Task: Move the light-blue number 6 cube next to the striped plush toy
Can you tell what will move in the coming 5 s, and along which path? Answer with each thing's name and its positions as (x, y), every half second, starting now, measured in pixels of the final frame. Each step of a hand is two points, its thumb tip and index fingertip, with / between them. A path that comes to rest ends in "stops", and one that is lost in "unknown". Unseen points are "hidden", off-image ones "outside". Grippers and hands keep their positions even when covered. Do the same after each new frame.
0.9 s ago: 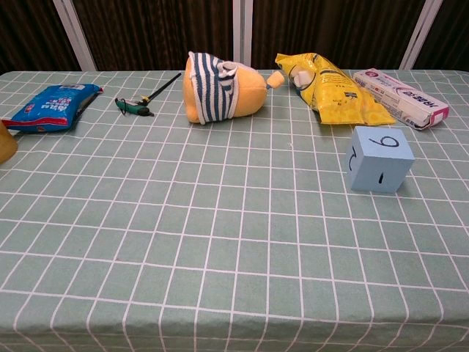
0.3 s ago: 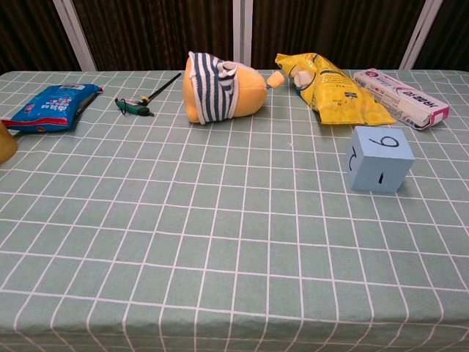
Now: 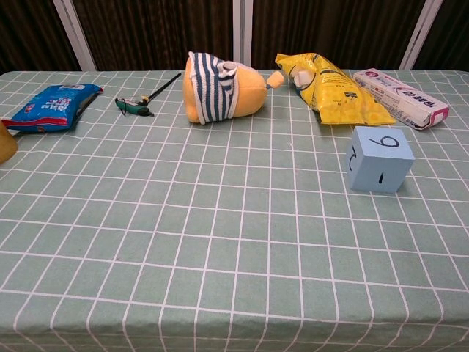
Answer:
light-blue numbered cube: (379, 159) (379, 159) (369, 160) (345, 154) (328, 152) (325, 151) (322, 147) (318, 142) (320, 136) (318, 133) (317, 132)
silver and black robot hand: outside (468, 169)/(449, 147) (451, 183)/(399, 164) (415, 181)/(357, 164) (376, 170)/(321, 164) (354, 152)/(310, 160) (348, 135)/(309, 148) (338, 123)/(300, 135) (333, 112)/(298, 124) (327, 101)/(287, 106) (352, 62)/(321, 48)

